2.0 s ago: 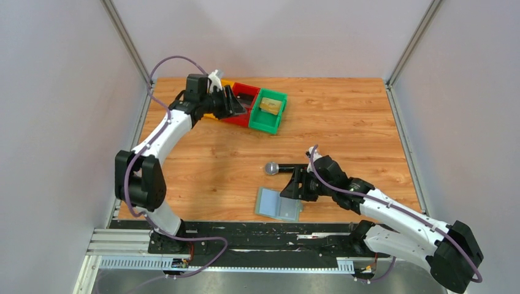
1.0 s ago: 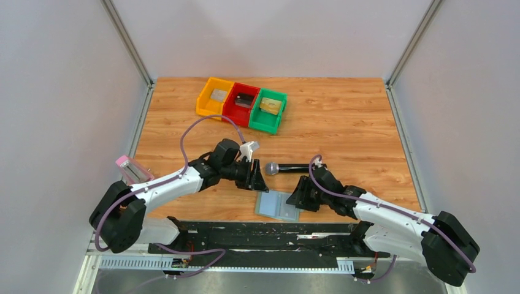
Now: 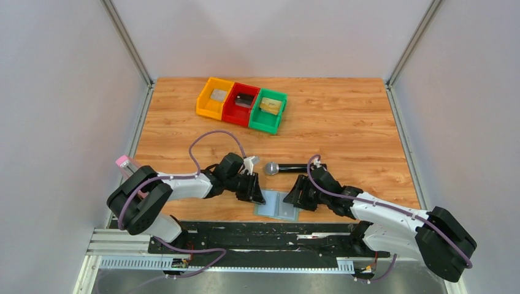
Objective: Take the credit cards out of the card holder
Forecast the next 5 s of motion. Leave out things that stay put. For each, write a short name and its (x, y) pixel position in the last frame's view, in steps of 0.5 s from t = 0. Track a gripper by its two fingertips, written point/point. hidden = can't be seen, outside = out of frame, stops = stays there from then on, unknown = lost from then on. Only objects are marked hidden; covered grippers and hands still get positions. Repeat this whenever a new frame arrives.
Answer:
robot's left gripper: (262, 203)/(266, 203) (263, 204)/(267, 204) (265, 205)/(269, 205) (258, 193)/(262, 193) (259, 195)/(263, 195) (265, 200)/(268, 199) stops
robot's right gripper: (284, 200)/(293, 203) (281, 200)/(289, 203) (275, 198)/(282, 200) (268, 196)/(274, 197) (268, 192)/(275, 194) (281, 198)/(289, 200) (286, 201)/(294, 203) (284, 200)/(292, 202) (286, 198)/(294, 200) (284, 199)/(291, 200) (283, 196)/(288, 197)

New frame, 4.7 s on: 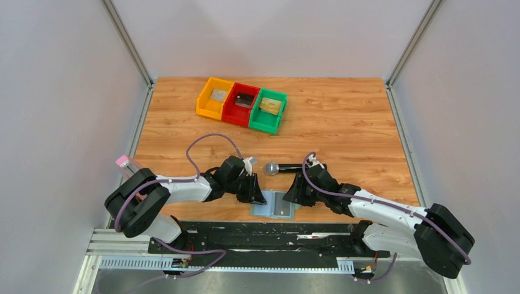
robot's right gripper: (284, 198)/(290, 200) (284, 198)/(290, 199) (284, 200)/(290, 201) (280, 200)/(286, 201) (276, 200)/(281, 201) (274, 200)/(278, 200) (283, 195)/(288, 196) (282, 200)/(287, 201) (280, 202)/(285, 202) stops

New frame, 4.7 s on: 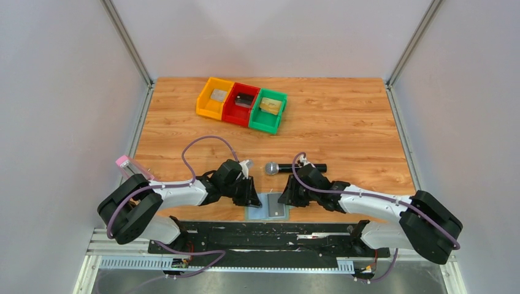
black credit card: (276, 205) (276, 205) (275, 205) (273, 205) (270, 205) (265, 205) (260, 206) (260, 205) (264, 204) (269, 202) (272, 197)
robot's left gripper: (259, 206)/(262, 205) (259, 206)/(262, 205) (259, 206)/(262, 205) (259, 206)/(262, 206) (259, 206)/(262, 206) (247, 191)/(251, 190) (248, 195)/(251, 194) (248, 204)/(250, 203) stops
robot's right gripper: (279, 201)/(284, 202) (278, 199)/(283, 200) (278, 201)/(283, 202) (274, 200)/(279, 201) (269, 199)/(273, 200) (262, 200)/(266, 201) (259, 200)/(263, 201) (263, 202)/(267, 202) (262, 204)/(266, 204) (267, 203)/(267, 203) (277, 197)/(277, 197)

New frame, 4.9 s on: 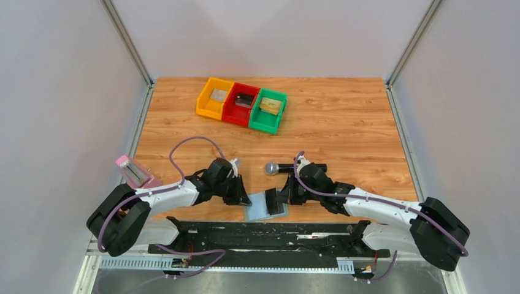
black credit card: (272, 201) (273, 186) (275, 172) (277, 182) (273, 185) (271, 182) (270, 177) (272, 181) (276, 186) (278, 186) (280, 184)
robot's left gripper: (249, 204)/(251, 203) (251, 192)/(258, 191) (254, 180)/(263, 175) (259, 178)/(265, 171) (261, 182)/(264, 179) (264, 183)/(264, 183) (262, 181)/(262, 181) (261, 184)/(261, 184) (266, 187)/(266, 187) (267, 195)/(267, 195) (262, 181)/(266, 184)
robot's right gripper: (276, 199)/(276, 199) (281, 188)/(281, 188) (280, 175)/(280, 175) (273, 183)/(273, 183) (271, 187)/(271, 187) (271, 191)/(273, 187) (282, 192)/(293, 180) (284, 183)/(294, 176) (279, 177)/(286, 169) (270, 191)/(273, 183) (274, 176)/(274, 176)

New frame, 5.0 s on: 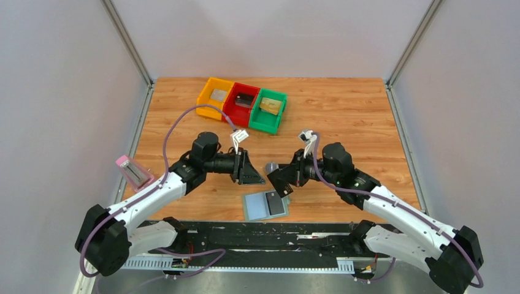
black credit card: (280, 184) (282, 175) (283, 166) (284, 157) (283, 164) (280, 176) (279, 176) (281, 153) (284, 138) (286, 137) (277, 130)
robot's left gripper: (262, 179)/(266, 182) (266, 171)/(268, 172) (274, 168)/(276, 168) (278, 166)/(278, 166) (275, 178)/(275, 178) (269, 189)/(269, 189) (267, 183)/(268, 185) (259, 156)/(263, 158) (268, 147)/(270, 147) (275, 142)/(275, 141) (271, 137)/(271, 137)
robot's right gripper: (275, 175)/(275, 175) (288, 149)/(288, 149) (288, 145)/(288, 145) (286, 148)/(286, 148) (286, 163)/(292, 160) (281, 171)/(286, 164) (281, 166)/(281, 166) (286, 142)/(286, 142) (296, 130)/(296, 130) (297, 133)/(297, 133) (298, 134)/(300, 137)

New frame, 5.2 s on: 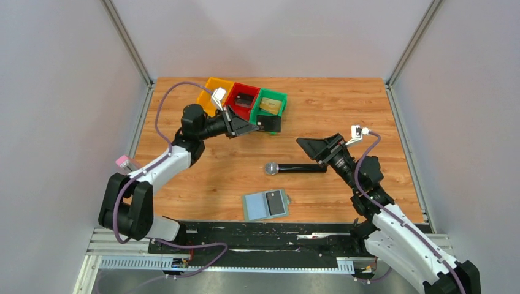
black credit card: (269, 123) (242, 99) (238, 96) (241, 95) (244, 95) (244, 96) (245, 96) stops
robot's left gripper: (257, 127)/(257, 127) (232, 101)/(232, 101) (228, 95)/(228, 95) (232, 95)/(232, 95) (236, 93)/(236, 93) (238, 92)/(238, 92) (239, 91)/(240, 91) (238, 90)/(241, 88) (237, 88)/(242, 86) (234, 83)/(241, 81) (231, 91)/(237, 88)
robot's right gripper: (298, 139)/(304, 143) (299, 162)/(310, 160) (294, 168)/(307, 166) (288, 162)/(303, 162) (285, 157)/(300, 158) (285, 154)/(300, 154) (285, 152)/(300, 152) (285, 149)/(300, 149) (286, 147)/(301, 147) (286, 148)/(302, 148) (289, 155)/(301, 157)

